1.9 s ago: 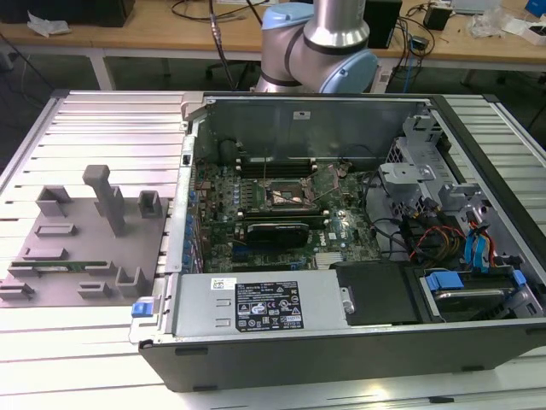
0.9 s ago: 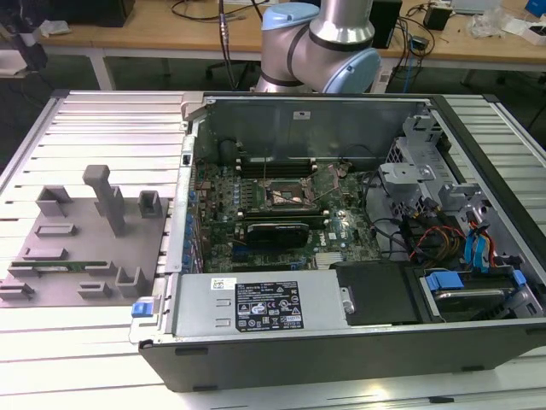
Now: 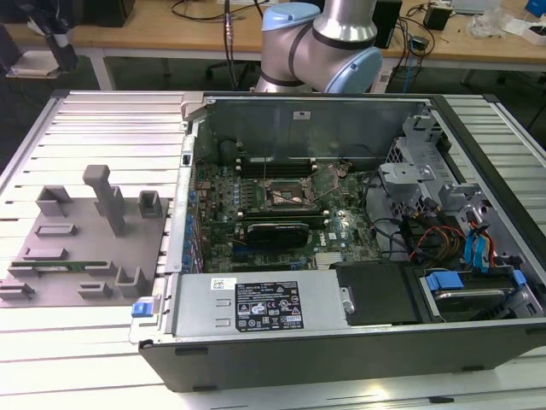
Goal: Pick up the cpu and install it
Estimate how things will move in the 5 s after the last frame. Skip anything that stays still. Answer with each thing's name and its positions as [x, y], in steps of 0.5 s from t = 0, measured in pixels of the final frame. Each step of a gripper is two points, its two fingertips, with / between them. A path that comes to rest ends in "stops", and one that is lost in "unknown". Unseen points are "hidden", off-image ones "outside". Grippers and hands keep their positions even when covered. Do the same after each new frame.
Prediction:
square silver CPU: [35, 64] [50, 65] [61, 67] [75, 77] [92, 83] [110, 89] [126, 93] [143, 97] [159, 101] [175, 105] [188, 106]
gripper: [72, 77]/[28, 77] [88, 77]/[44, 76] [94, 78]/[50, 78] [106, 89]/[64, 89] [121, 94]/[80, 94] [138, 99]/[97, 99] [152, 104]/[111, 104] [168, 108]/[128, 108] [183, 111]/[144, 112] [200, 114]/[161, 114] [214, 116]/[176, 117]

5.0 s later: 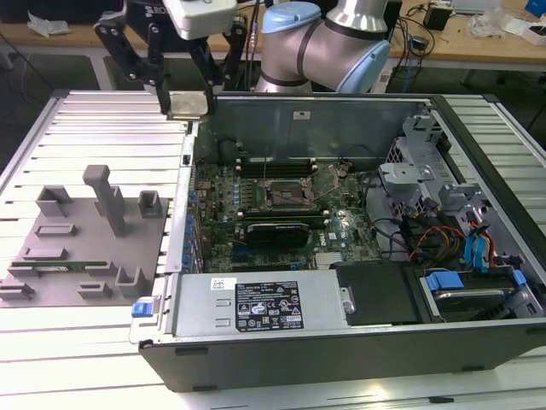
square silver CPU: [188, 106] [204, 112] [217, 118] [227, 124] [235, 129] [243, 134] [251, 140] [260, 145] [267, 149] [273, 153] [279, 157]
gripper: [214, 116]/[176, 117] [229, 122]/[191, 122] [238, 126]/[201, 126] [245, 131]/[209, 131] [255, 137]/[219, 137] [263, 142]/[229, 142] [270, 145]/[236, 145] [277, 150]/[244, 150] [284, 155]/[251, 156] [291, 159]/[258, 159] [297, 163]/[265, 163]

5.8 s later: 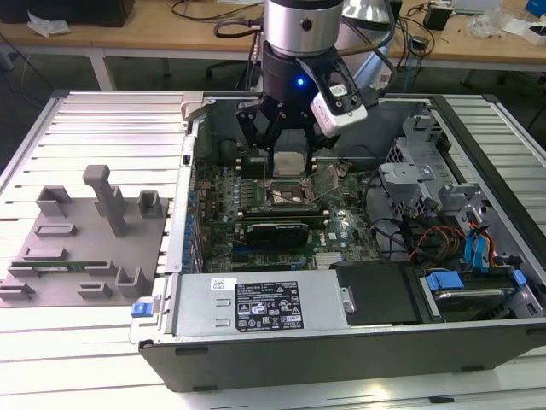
square silver CPU: [289, 164] [291, 167] [292, 170] stops
gripper: [304, 168]/[273, 168] [307, 172]/[277, 172] [308, 175]/[279, 175] stops

